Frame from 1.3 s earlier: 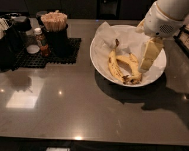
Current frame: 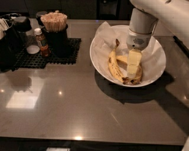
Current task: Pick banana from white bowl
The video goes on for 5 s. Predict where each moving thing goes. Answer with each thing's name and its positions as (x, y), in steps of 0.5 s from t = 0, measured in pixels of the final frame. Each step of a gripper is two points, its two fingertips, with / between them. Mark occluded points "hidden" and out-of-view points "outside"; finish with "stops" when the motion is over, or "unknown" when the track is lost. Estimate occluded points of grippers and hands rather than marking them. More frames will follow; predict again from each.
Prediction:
curved yellow banana: (131, 66) (131, 66) (131, 66) (130, 68) (129, 69) stops
long spotted banana: (115, 63) (115, 62) (115, 61) (116, 60) stops
spotted yellow banana: (136, 69) (136, 69) (136, 70) (136, 72) (135, 74) stops
white paper liner: (126, 52) (127, 52) (128, 52) (130, 52) (131, 52) stops
robot gripper: (131, 77)/(133, 45) (129, 77)/(131, 46) (128, 77)/(131, 46) (123, 74)/(131, 46) (119, 71)/(132, 46) (118, 70)/(132, 46) (122, 66)/(136, 45) (129, 62)/(140, 45) (136, 62)/(144, 47) (143, 66)/(148, 49) (148, 74)/(149, 52)

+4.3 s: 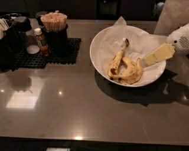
robot gripper: (141, 64)/(148, 49) (146, 71)/(149, 51) (152, 78)/(149, 53) (147, 73)/(147, 59) (147, 72)/(147, 60) (148, 74)/(148, 58) (150, 77)/(149, 55) (145, 71)/(144, 46) (143, 74)/(141, 43) (141, 80)/(140, 42) (139, 82)/(140, 41)

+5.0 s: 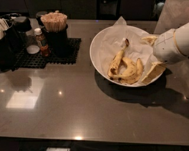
curved yellow banana: (129, 69) (129, 69) (129, 69) (129, 69) (129, 69) (129, 69) (128, 69) (127, 68) (126, 68) (120, 59) (116, 55)
long spotted banana: (117, 60) (117, 60) (117, 60) (117, 60) (117, 60) (117, 60) (117, 59) (117, 58) (117, 58) (117, 53) (117, 53)
spotted yellow banana: (135, 75) (135, 75) (135, 75) (135, 75) (135, 75) (135, 75) (135, 75) (134, 75) (133, 75) (127, 70) (124, 68)
white bowl: (128, 56) (128, 56) (128, 56) (128, 56) (128, 56) (128, 56) (128, 56) (128, 56) (128, 56) (127, 52) (126, 50)
white paper liner: (132, 53) (132, 53) (132, 53) (132, 53) (132, 53) (132, 53) (132, 53) (132, 52) (132, 52) (132, 48) (131, 47)
robot gripper: (139, 82)/(140, 41) (142, 74)/(143, 32) (138, 69)/(140, 26) (137, 73)/(136, 25) (135, 77)/(133, 25) (133, 76)/(131, 26) (131, 78)/(131, 28) (130, 79)/(130, 31) (128, 79)/(126, 36) (123, 68)/(121, 43) (120, 61)/(117, 48)

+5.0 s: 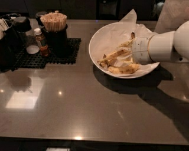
curved yellow banana: (116, 55) (111, 56) (109, 60) (110, 60) (110, 59) (110, 58) (112, 58) stops
long spotted banana: (117, 53) (115, 53) (115, 53) (115, 53) (115, 53) (115, 51) (115, 49) stops
spotted yellow banana: (124, 68) (118, 68) (116, 68) (117, 68) (116, 68) (117, 67) (118, 65) stops
white bowl: (126, 50) (122, 50) stops
robot gripper: (120, 61)/(117, 48) (114, 64)/(110, 47) (110, 70)/(103, 42) (116, 75)/(104, 34) (116, 75)/(105, 35) (117, 72)/(108, 42) (122, 63)/(121, 45) (128, 60)/(127, 36) (134, 57)/(133, 27) (135, 55)/(133, 20) (127, 54)/(124, 18)

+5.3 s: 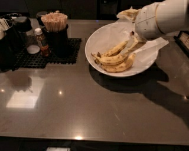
spotted yellow banana: (119, 66) (119, 66) (119, 66) (119, 66) (119, 66) (119, 66) (119, 66) (118, 66) (117, 66) (116, 67) (115, 66)
robot gripper: (121, 54)/(117, 16) (115, 57)/(110, 22) (112, 60)/(104, 28) (112, 64)/(103, 34) (117, 70)/(108, 41) (117, 69)/(108, 40) (116, 67)/(108, 39) (114, 66)/(107, 40) (110, 66)/(105, 46) (107, 66)/(103, 52) (105, 65)/(103, 54)

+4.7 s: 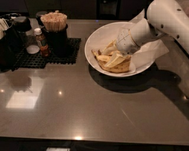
curved yellow banana: (112, 58) (113, 58) (118, 55) (127, 49) (145, 36) (162, 26) (175, 24) (178, 20) (177, 10) (156, 4) (133, 1)
long spotted banana: (117, 52) (118, 52) (121, 51) (124, 52) (124, 53) stops
spotted yellow banana: (115, 67) (116, 66) (120, 65) (125, 61) (125, 62) (123, 67) stops
white bowl: (121, 49) (122, 49) (124, 49) (126, 49) stops
robot gripper: (105, 66)/(102, 54) (107, 66)/(105, 54) (114, 64)/(114, 52) (122, 58)/(125, 46) (138, 47)/(145, 32) (154, 40)/(164, 22) (164, 40)/(179, 21) (163, 34)/(182, 17) (158, 24)/(181, 9) (138, 15)/(164, 3) (117, 9)/(142, 0)

